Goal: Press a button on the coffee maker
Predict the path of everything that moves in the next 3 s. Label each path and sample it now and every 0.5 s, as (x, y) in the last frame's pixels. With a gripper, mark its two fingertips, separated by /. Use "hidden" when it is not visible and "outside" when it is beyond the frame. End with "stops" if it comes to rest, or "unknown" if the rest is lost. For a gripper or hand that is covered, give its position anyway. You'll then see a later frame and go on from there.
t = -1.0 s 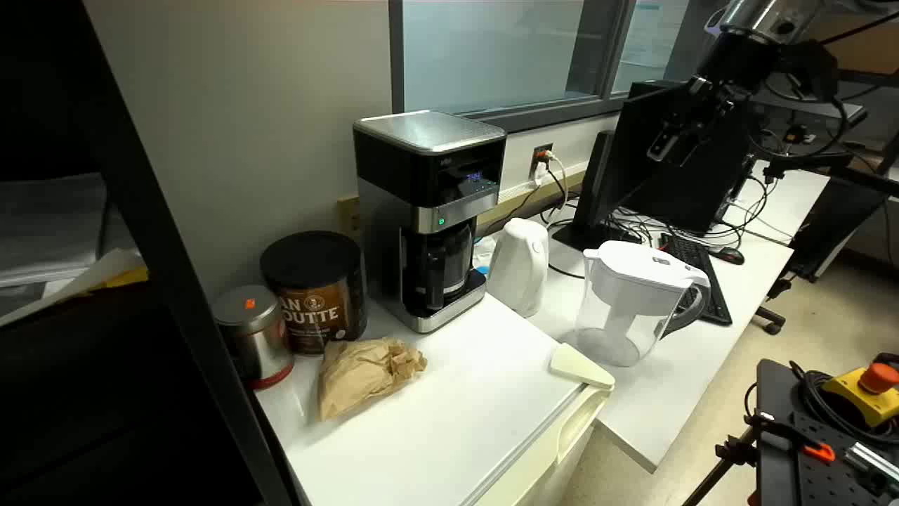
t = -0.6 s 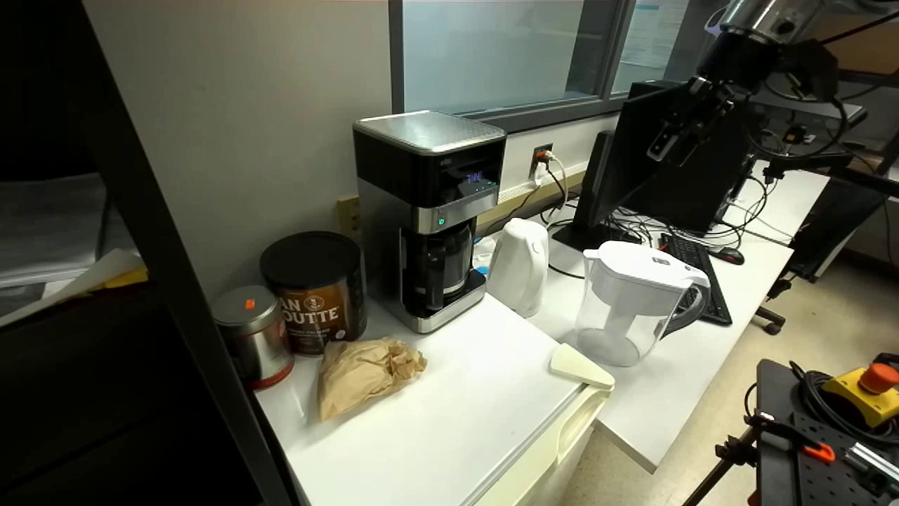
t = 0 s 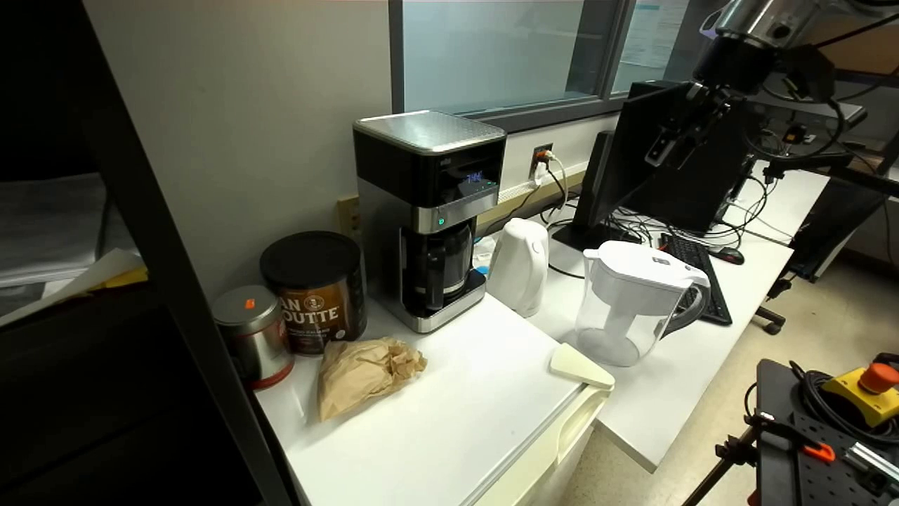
gripper: (672, 168)/(652, 166) (640, 184)/(620, 201) (591, 196)/(583, 212) (549, 192)/(548, 193) (514, 195)/(514, 196) (495, 195)/(495, 195) (495, 194)/(494, 195)

